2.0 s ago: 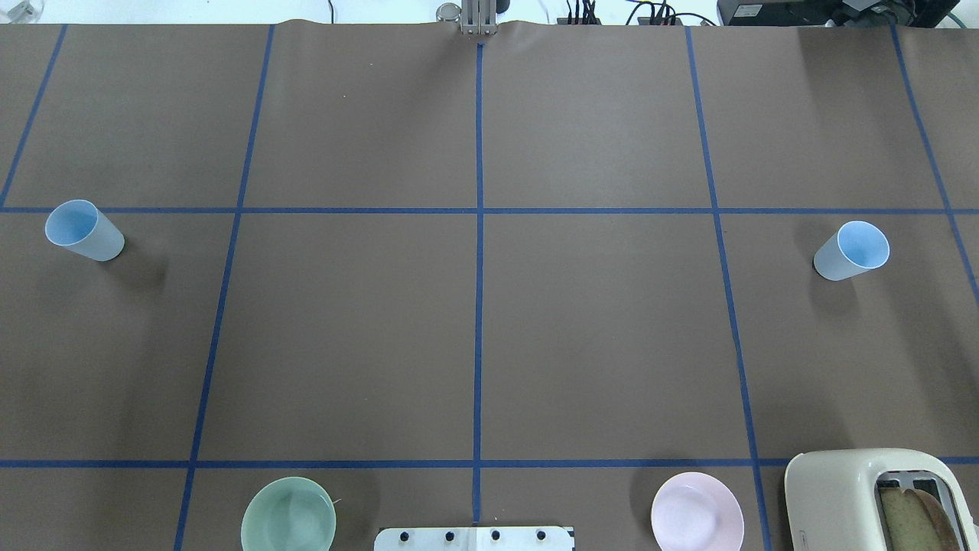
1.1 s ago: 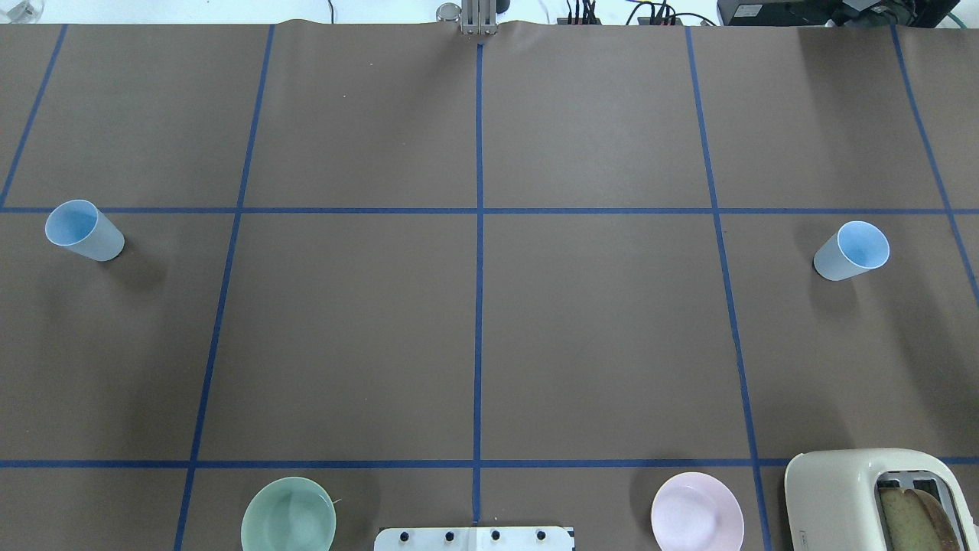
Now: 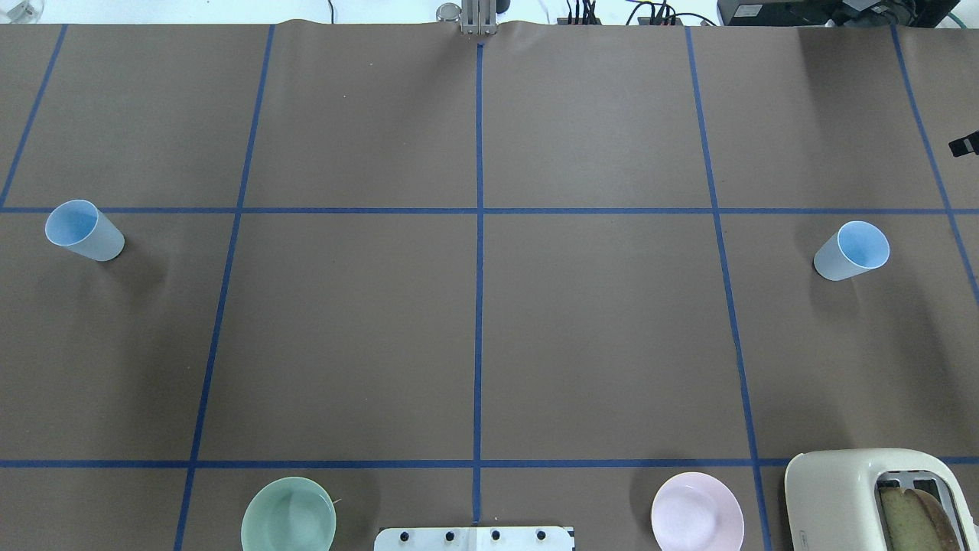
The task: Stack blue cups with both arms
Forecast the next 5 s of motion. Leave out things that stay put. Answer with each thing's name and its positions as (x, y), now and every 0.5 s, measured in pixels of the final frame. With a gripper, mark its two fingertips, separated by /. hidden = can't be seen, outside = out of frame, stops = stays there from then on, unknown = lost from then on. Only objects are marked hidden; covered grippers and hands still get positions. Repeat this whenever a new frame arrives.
light blue cup: (84, 230) (84, 230) (84, 230) (84, 230) (89, 225) (128, 203) (260, 193) (355, 220) (477, 275) (480, 284) (479, 286)
robot's left gripper: outside outside/(26, 216) (10, 213)/(57, 224) (34, 215)/(71, 224) (66, 219)/(67, 220) (99, 194)/(100, 194) (233, 188)/(234, 188) (398, 233)/(400, 233) (453, 269)/(455, 269) (457, 280)/(459, 280) (448, 281)/(466, 281)
robot's right gripper: (953, 151)/outside (955, 154)/outside (957, 157)/outside (959, 162)/outside stops

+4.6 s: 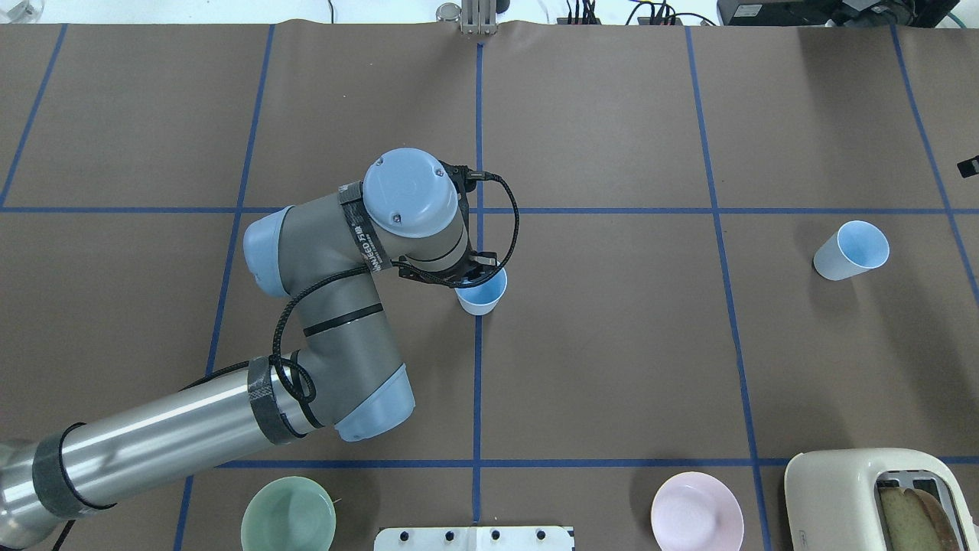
light blue cup: (852, 251) (852, 251) (852, 251) (852, 251) (852, 251) (852, 251) (852, 251) (852, 251) (847, 248) (788, 210) (730, 173)
robot's left gripper: (456, 281)/(459, 281) (441, 276)/(472, 276) (345, 218)/(406, 221) (149, 134)/(211, 149) outside outside outside outside outside stops
robot's right gripper: (962, 169)/outside (961, 169)/outside (958, 165)/outside (927, 164)/(977, 148) (885, 195)/(940, 178) (874, 222)/(926, 202) (873, 232)/(922, 212) (864, 248)/(905, 230) (865, 240)/(875, 235) (864, 224)/(865, 224) (800, 168)/(801, 168)

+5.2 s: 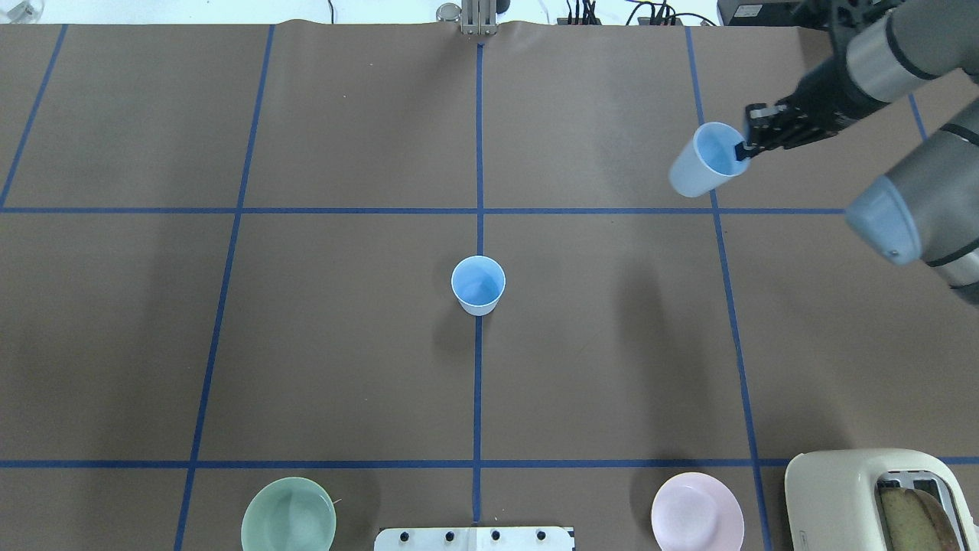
light blue cup: (708, 159) (572, 187) (500, 245) (476, 272) (479, 278) stops
robot's right gripper: (740, 156)/(742, 156) (594, 183)/(596, 183) (513, 253)/(515, 253) (500, 272)/(502, 272) (502, 285)/(504, 286) (481, 273)/(523, 279) (515, 201)/(579, 206) (678, 107)/(741, 102) (870, 57)/(930, 42) outside outside

